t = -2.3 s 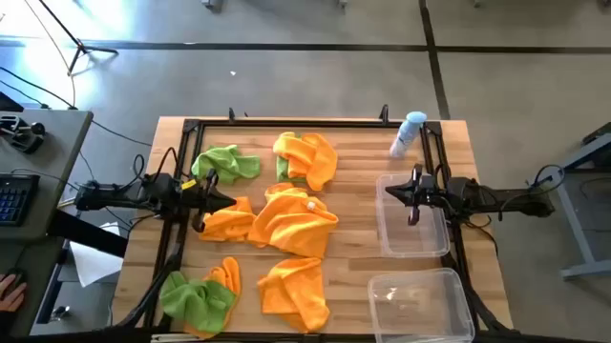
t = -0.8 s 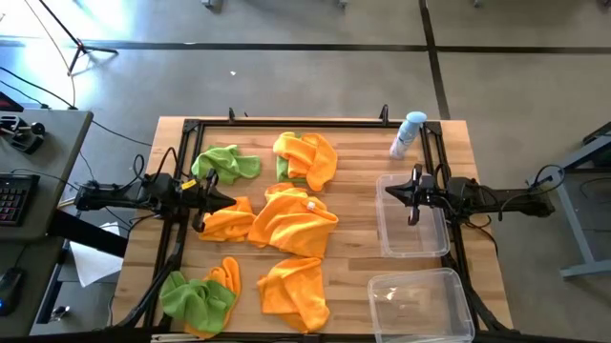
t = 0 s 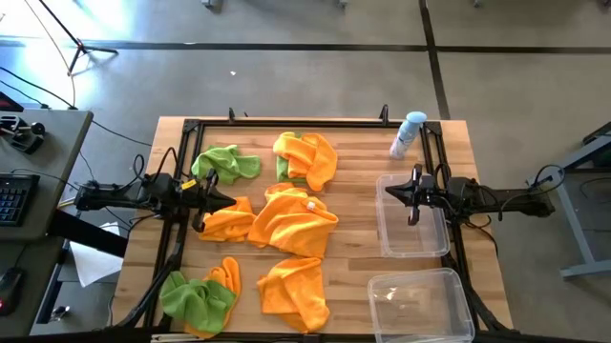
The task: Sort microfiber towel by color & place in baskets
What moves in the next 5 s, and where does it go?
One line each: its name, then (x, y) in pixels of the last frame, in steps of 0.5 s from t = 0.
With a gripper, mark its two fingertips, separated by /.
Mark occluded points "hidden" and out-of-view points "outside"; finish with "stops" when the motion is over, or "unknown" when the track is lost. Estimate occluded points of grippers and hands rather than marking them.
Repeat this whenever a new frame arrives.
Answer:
orange microfiber towel: (294, 225) (294, 225) (294, 225) (294, 225) (294, 225) (294, 225) (294, 225) (294, 225) (297, 223) (301, 219) (334, 208)
robot's right gripper: (385, 189)/(385, 189) (385, 189)/(385, 189) (385, 189)/(385, 189) (395, 182)/(395, 182) (380, 170)/(380, 170) (335, 172)/(335, 172) (310, 194)/(312, 187) (305, 215)/(307, 203) (305, 219)/(307, 213) (307, 209)/(307, 208) (332, 179)/(332, 179)

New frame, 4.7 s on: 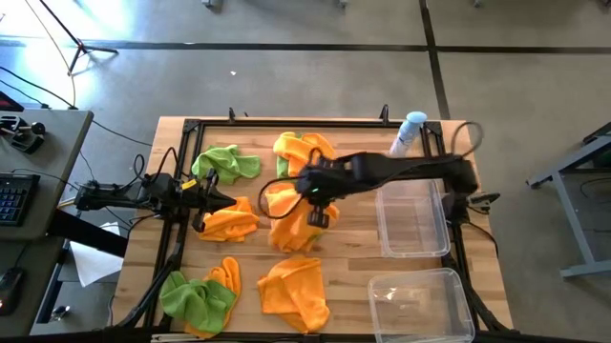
orange microfiber towel: (303, 217) (354, 201) (406, 185) (413, 204) (408, 222) (406, 226) stops
robot's left gripper: (236, 203)/(236, 203) (236, 203)/(236, 203) (236, 203)/(236, 203) (236, 203)/(236, 203) (236, 203)/(236, 203) (236, 203)/(236, 203) (236, 203)/(236, 203) (236, 203)/(236, 203) (236, 203)/(236, 203) (236, 196)/(236, 196) (253, 197)/(253, 197)
robot's right gripper: (308, 197)/(308, 197) (361, 169)/(361, 169) (424, 163)/(424, 163) (435, 183)/(435, 183) (413, 215)/(413, 215) (406, 221)/(407, 215) (410, 208)/(413, 200) (401, 208)/(406, 202) (386, 218)/(392, 213) (388, 218)/(391, 215) (392, 211)/(392, 211)

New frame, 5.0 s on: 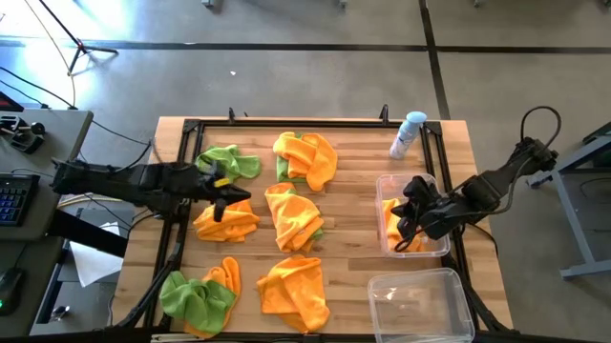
orange microfiber towel: (227, 221) (227, 221) (227, 221) (226, 221) (232, 220) (236, 199) (256, 188) (295, 182) (323, 194) (328, 197) (335, 196)
robot's left gripper: (252, 196)/(252, 196) (240, 211)/(240, 211) (230, 216)/(233, 223) (221, 217)/(224, 226) (226, 218)/(226, 219) (228, 191)/(228, 191) (250, 181)/(250, 181) (290, 173)/(290, 173) (327, 188)/(327, 188) (337, 186)/(337, 186) (337, 185)/(337, 188)
robot's right gripper: (392, 211)/(392, 211) (396, 206)/(396, 206) (396, 209)/(396, 209) (393, 207)/(393, 207) (391, 199)/(391, 199) (390, 196)/(390, 196) (386, 193)/(388, 188) (353, 195)/(357, 184) (331, 197)/(335, 179) (323, 201)/(325, 188) (324, 198)/(324, 196)

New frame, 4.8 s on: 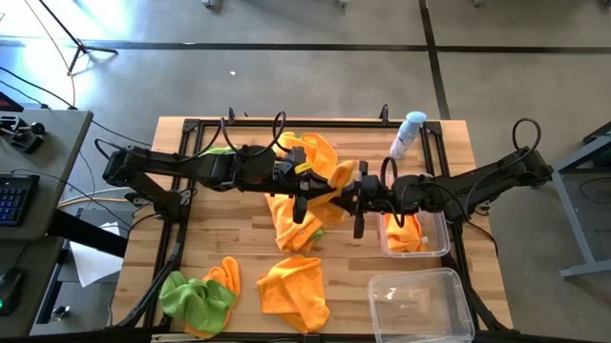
orange microfiber towel: (328, 197) (347, 194) (396, 185) (402, 200) (407, 214) (410, 220) stops
robot's left gripper: (337, 184)/(337, 185) (327, 184)/(327, 193) (289, 171)/(291, 179) (283, 190)/(286, 198) (281, 190)/(285, 197) (281, 191)/(285, 197) (277, 193)/(281, 200) (258, 214)/(261, 222) (221, 247)/(221, 256) (203, 267)/(201, 276) (191, 293)/(190, 303)
robot's right gripper: (324, 197)/(324, 196) (339, 192)/(339, 191) (405, 178)/(405, 178) (412, 201)/(412, 201) (399, 218)/(400, 216) (403, 221)/(404, 210) (403, 201)/(406, 191) (367, 197)/(368, 195) (341, 202)/(341, 200) (334, 205)/(335, 203) (339, 207)/(339, 205)

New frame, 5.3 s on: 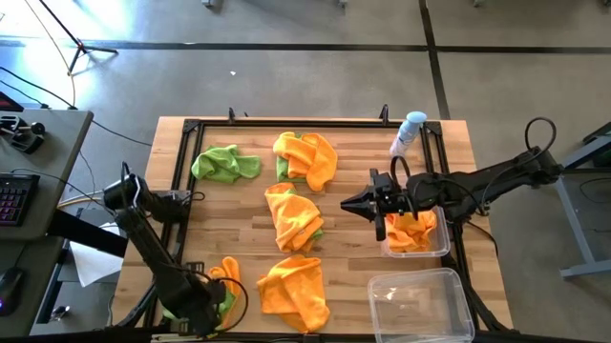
green microfiber towel: (198, 303) (208, 297) (244, 249) (295, 226) (298, 221) (301, 217) (326, 228) (380, 262) (408, 293) (403, 300) (400, 302)
robot's left gripper: (194, 300)/(193, 304) (189, 295)/(189, 295) (231, 234)/(231, 234) (287, 209)/(287, 209) (308, 208)/(308, 208) (306, 201)/(306, 202) (305, 196)/(304, 208) (300, 198)/(299, 210) (300, 193)/(300, 205) stops
robot's right gripper: (341, 206)/(341, 204) (341, 206)/(341, 204) (339, 204)/(339, 201) (314, 215)/(313, 200) (298, 217)/(299, 200) (301, 210)/(301, 209) (320, 219)/(320, 218) (384, 264)/(384, 264) (417, 296)/(417, 296) (418, 316)/(418, 316) (412, 313)/(412, 313)

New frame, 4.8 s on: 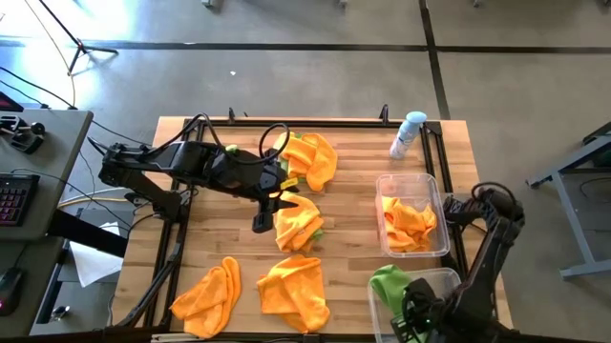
robot's right gripper: (414, 317)/(414, 317) (411, 311)/(411, 311) (409, 300)/(409, 300) (406, 300)/(409, 299) (404, 310)/(419, 304) (393, 302)/(407, 296) (405, 301)/(420, 296) (416, 300)/(431, 295) (401, 303)/(411, 299) (405, 304)/(413, 300) (421, 313)/(436, 308)

